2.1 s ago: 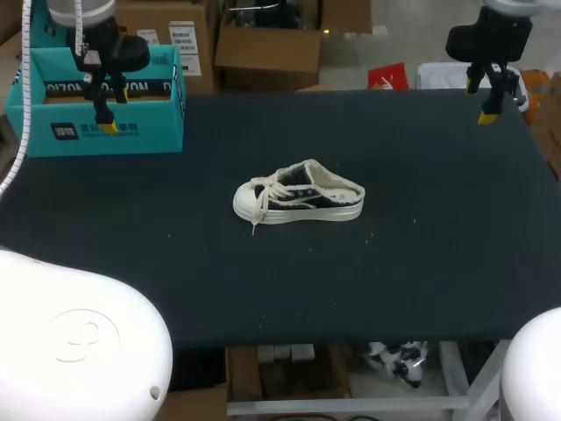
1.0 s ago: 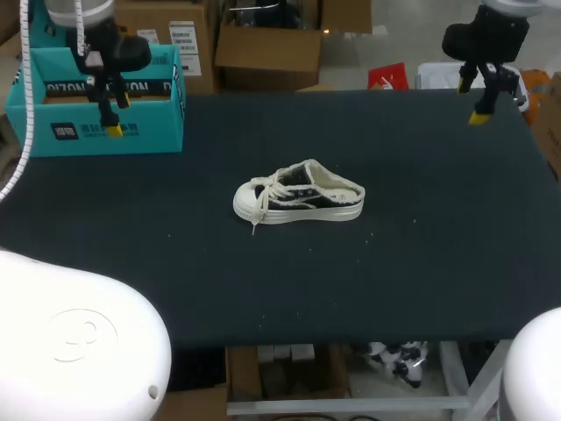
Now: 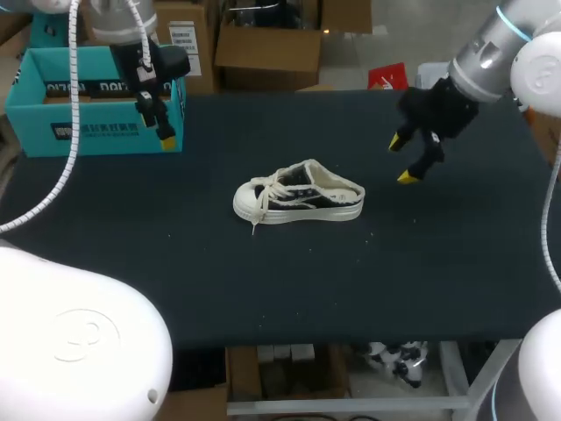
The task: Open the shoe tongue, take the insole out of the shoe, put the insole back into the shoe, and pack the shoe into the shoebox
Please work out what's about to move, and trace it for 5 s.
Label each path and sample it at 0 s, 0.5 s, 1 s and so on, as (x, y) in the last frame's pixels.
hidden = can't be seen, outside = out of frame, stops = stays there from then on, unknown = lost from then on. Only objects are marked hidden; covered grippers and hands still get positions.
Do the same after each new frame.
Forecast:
robot's left gripper: (159, 129) (164, 134) (207, 148) (228, 157) (246, 164) (257, 166) (263, 168) (274, 164) (290, 161) (299, 165) (297, 162)
robot's right gripper: (401, 160) (399, 161) (380, 181) (368, 195) (360, 201) (355, 202) (348, 201) stops

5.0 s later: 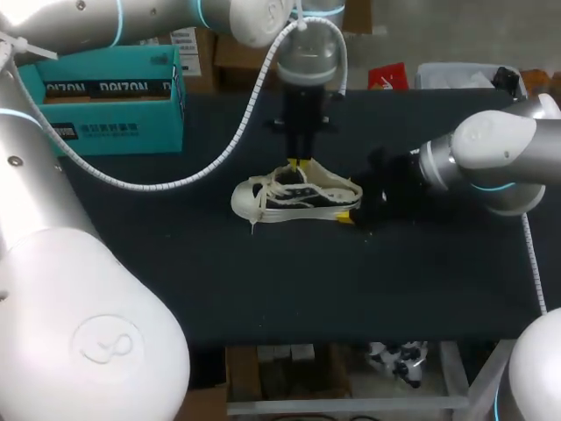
robot's left gripper: (297, 162) (252, 165) (243, 169) (260, 147) (275, 147) (280, 145) (299, 158) (299, 181) (297, 198) (299, 205) (304, 205)

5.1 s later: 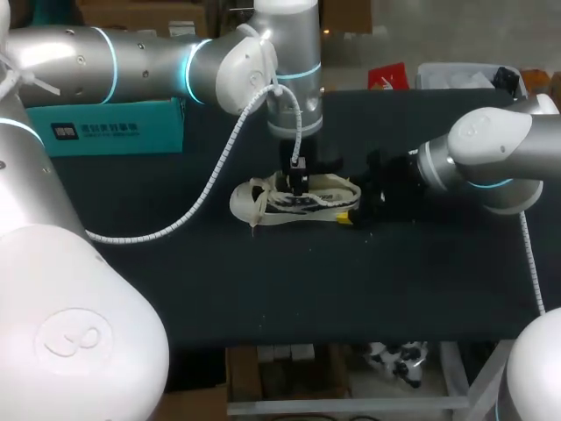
blue and white insole: (298, 199) (298, 197) (299, 194) (299, 192) (299, 190) (302, 187) (307, 182) (308, 182) (308, 182) (310, 180) (317, 174)
robot's left gripper: (304, 205) (306, 200) (307, 195) (308, 191) (307, 189) (311, 168) (320, 165) (321, 167) (329, 165) (337, 164) (343, 162)

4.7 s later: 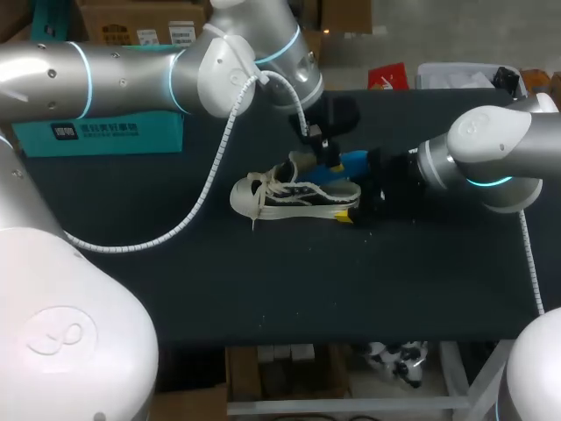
blue and white insole: (312, 177) (320, 172) (328, 149) (337, 126) (329, 104) (277, 103) (220, 123) (190, 138) (179, 146) (183, 139) (211, 119)
robot's left gripper: (339, 162) (346, 161) (343, 141) (344, 108) (331, 81) (270, 80) (209, 105) (183, 120) (172, 128) (172, 124) (203, 98)
robot's right gripper: (344, 200) (348, 197) (371, 184) (385, 165) (380, 147) (355, 137) (328, 141) (312, 156) (307, 160) (305, 160) (306, 165)

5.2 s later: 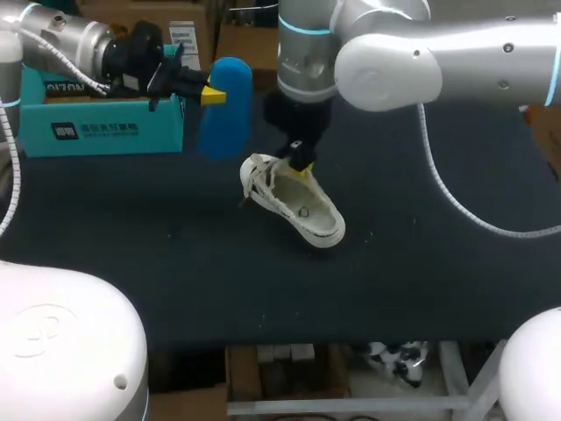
black and white canvas shoe: (293, 199) (300, 207) (312, 212) (323, 213) (327, 216) stops
blue and white insole: (226, 109) (245, 97) (252, 94) (252, 95) (255, 96) (256, 98) (258, 107) (267, 140) (292, 156) (305, 166) (310, 166)
robot's left gripper: (219, 90) (243, 74) (247, 72) (247, 75) (251, 75) (252, 79) (253, 78) (259, 123) (286, 139) (293, 144) (296, 134)
robot's right gripper: (305, 169) (311, 181) (326, 187) (338, 192) (345, 195) (354, 193) (355, 193) (386, 187) (390, 188) (395, 197) (401, 200)

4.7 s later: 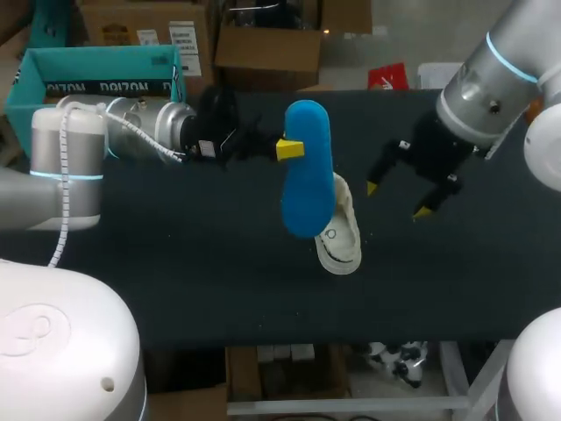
blue and white insole: (309, 169) (310, 163) (310, 163) (310, 163) (312, 163) (314, 164) (319, 165) (336, 170) (349, 175) (348, 176) (348, 180)
robot's left gripper: (296, 141) (296, 134) (296, 134) (296, 134) (296, 134) (297, 134) (304, 144) (327, 151) (335, 160) (333, 161) (333, 165)
robot's right gripper: (398, 200) (407, 200) (402, 205) (401, 204) (387, 200) (385, 218) (379, 212) (366, 208) (368, 206) (373, 205) (368, 206)

